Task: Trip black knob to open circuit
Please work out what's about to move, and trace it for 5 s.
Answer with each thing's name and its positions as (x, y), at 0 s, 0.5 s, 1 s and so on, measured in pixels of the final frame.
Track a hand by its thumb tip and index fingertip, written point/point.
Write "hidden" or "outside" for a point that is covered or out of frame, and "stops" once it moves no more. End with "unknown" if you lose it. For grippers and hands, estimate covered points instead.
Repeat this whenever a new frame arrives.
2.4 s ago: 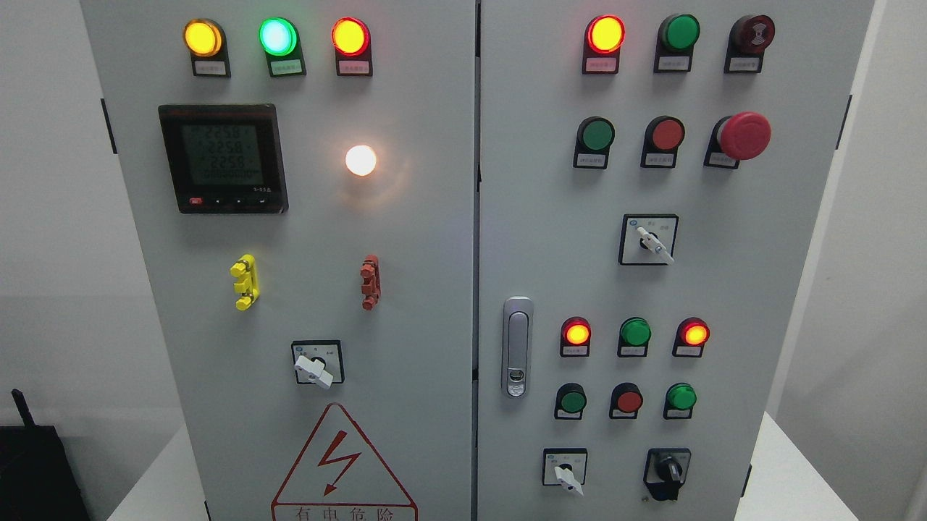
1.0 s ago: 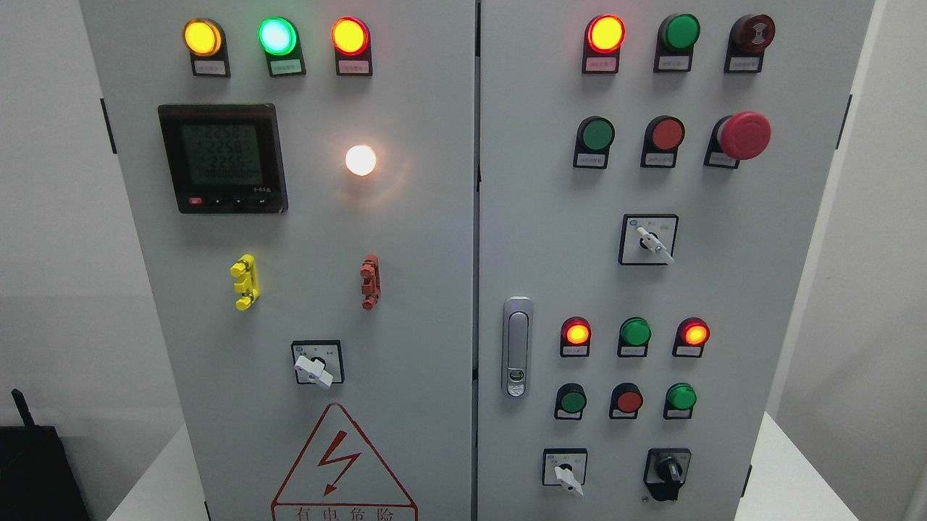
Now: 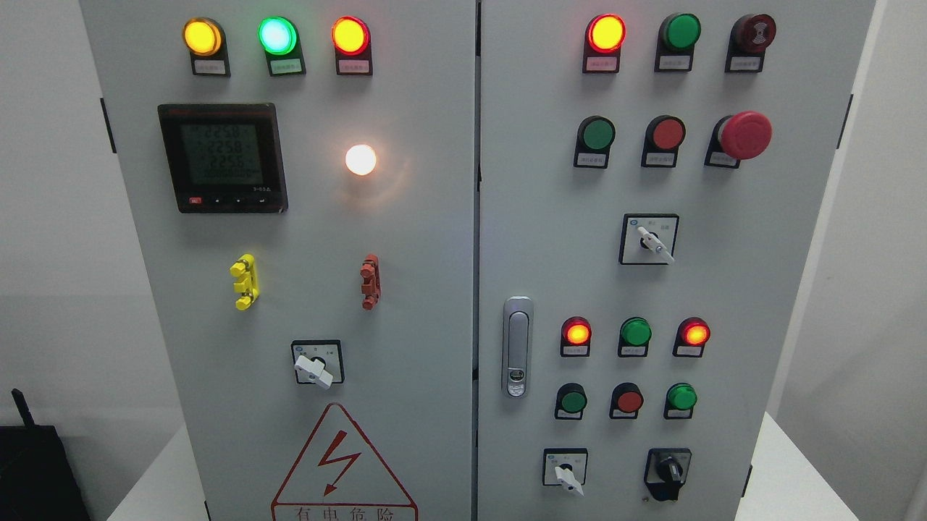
robot hand: outside outside (687, 520)/(701, 508) (684, 520)/(698, 504) (679, 520)/(692, 497) (671, 520)/(683, 494) (667, 520)/(679, 495) (665, 520)/(678, 495) (662, 520)/(675, 495) stops

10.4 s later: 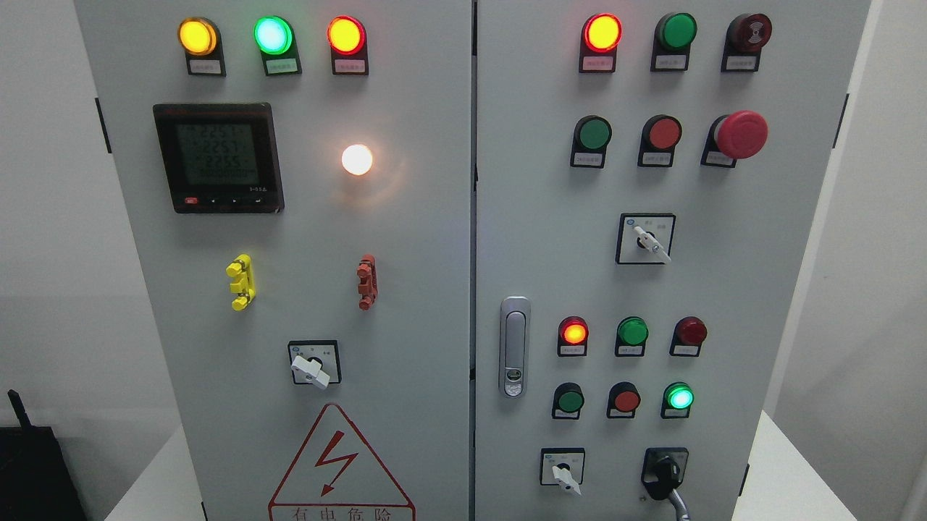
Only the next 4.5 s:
robot hand: (660, 520)/(674, 495) (668, 520)/(680, 493) (676, 520)/(689, 492) (682, 520)/(696, 494) outside outside outside outside outside outside

